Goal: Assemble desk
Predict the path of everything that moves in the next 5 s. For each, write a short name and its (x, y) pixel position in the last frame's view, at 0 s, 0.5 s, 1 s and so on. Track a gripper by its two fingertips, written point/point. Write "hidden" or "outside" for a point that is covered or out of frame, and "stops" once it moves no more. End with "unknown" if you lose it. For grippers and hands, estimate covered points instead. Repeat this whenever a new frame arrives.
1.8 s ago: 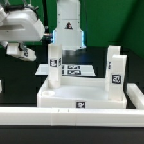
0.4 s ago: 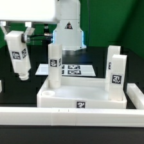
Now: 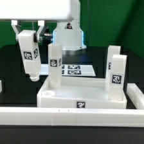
white table leg: (30, 54) (44, 56) (46, 59) (48, 62) (47, 63) (46, 65) (48, 68) (48, 71) (47, 72) stops
gripper: (23, 42)/(35, 42) (37, 42)/(49, 43) (40, 45)/(53, 46) (41, 48)/(54, 49) (39, 49)/(52, 50) (40, 51)/(52, 52) (42, 54)/(55, 55) (42, 58)/(55, 60) (42, 59)/(55, 60) (34, 56)/(62, 59) (32, 49)/(61, 51)

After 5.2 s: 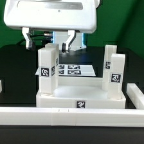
gripper: (33, 50)/(62, 52) (33, 56)/(60, 57) (38, 59)/(55, 60) (40, 59)/(52, 60) (42, 59)/(52, 61) (45, 59)/(49, 62) (46, 58)/(50, 63) (41, 59)/(57, 63) (37, 60)/(61, 63) (34, 61)/(62, 61) (36, 62)/(59, 61)

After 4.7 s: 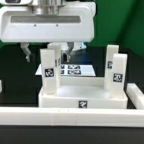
white tabletop with three legs: (85, 87) (84, 87) (84, 87) (84, 87) (87, 88) (88, 90) stops
gripper: (34, 62)/(62, 61) (39, 61)/(56, 61) (41, 61)/(54, 61) (43, 61)/(54, 63) (45, 61)/(52, 63) (46, 61)/(51, 64) (39, 59)/(61, 64) (36, 61)/(64, 62) (36, 62)/(64, 60) (43, 62)/(56, 61) (42, 61)/(54, 61)

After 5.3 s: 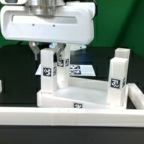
gripper: (42, 61)/(54, 62) (43, 61)/(52, 63) (45, 61)/(48, 64) (46, 61)/(46, 64) (46, 59)/(50, 67) (44, 59)/(63, 65) (39, 61)/(65, 65) (35, 64)/(64, 64) (42, 64)/(54, 64) (41, 64)/(54, 64) (40, 64)/(50, 65)

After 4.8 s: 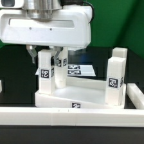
white table leg: (47, 73) (50, 73) (50, 74) (50, 75) (50, 75) (50, 75) (50, 75) (50, 75) (51, 75) (51, 75) (53, 76)
white tabletop with three legs: (85, 89) (88, 89) (88, 89) (89, 90) (89, 90) (89, 90) (89, 90) (89, 90) (89, 90) (89, 90) (91, 90)
gripper: (40, 64)/(51, 65) (43, 64)/(52, 66) (44, 64)/(48, 67) (47, 64)/(45, 67) (50, 64)/(44, 69) (48, 64)/(53, 69) (42, 64)/(58, 68) (39, 64)/(65, 67) (42, 65)/(60, 66) (45, 65)/(57, 66) (47, 65)/(55, 67)

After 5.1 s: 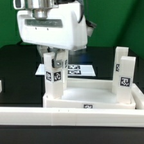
gripper: (48, 65)/(55, 67) (50, 65)/(53, 68) (53, 65)/(52, 68) (51, 64)/(57, 70) (46, 65)/(66, 69) (42, 68)/(68, 70) (40, 68)/(69, 69) (45, 69)/(62, 68) (47, 69)/(60, 69) (46, 68)/(58, 69) (45, 67)/(58, 70)

